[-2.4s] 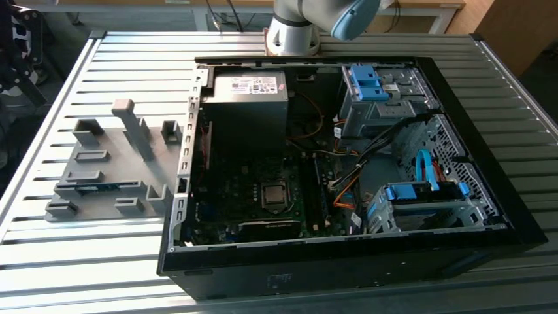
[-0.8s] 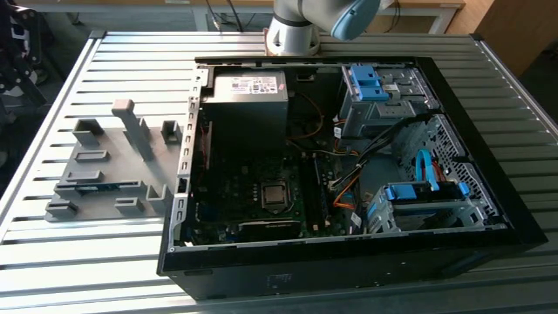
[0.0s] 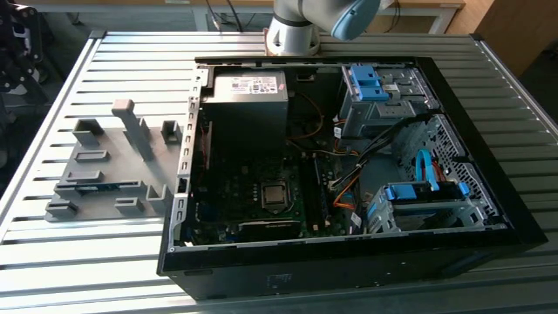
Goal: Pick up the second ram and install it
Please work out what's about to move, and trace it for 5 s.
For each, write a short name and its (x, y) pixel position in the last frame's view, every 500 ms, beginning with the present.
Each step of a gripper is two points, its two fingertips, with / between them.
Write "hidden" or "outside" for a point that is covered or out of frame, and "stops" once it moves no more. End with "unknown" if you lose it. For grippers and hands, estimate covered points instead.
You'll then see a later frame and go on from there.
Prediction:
gripper: (41, 103)/(41, 103) (42, 102)/(42, 103) (42, 103)/(41, 104) (41, 104)/(41, 104) (42, 102)/(39, 107) (44, 100)/(38, 111) (47, 100)/(38, 117) (50, 103)/(39, 122) (46, 104)/(35, 124) stops

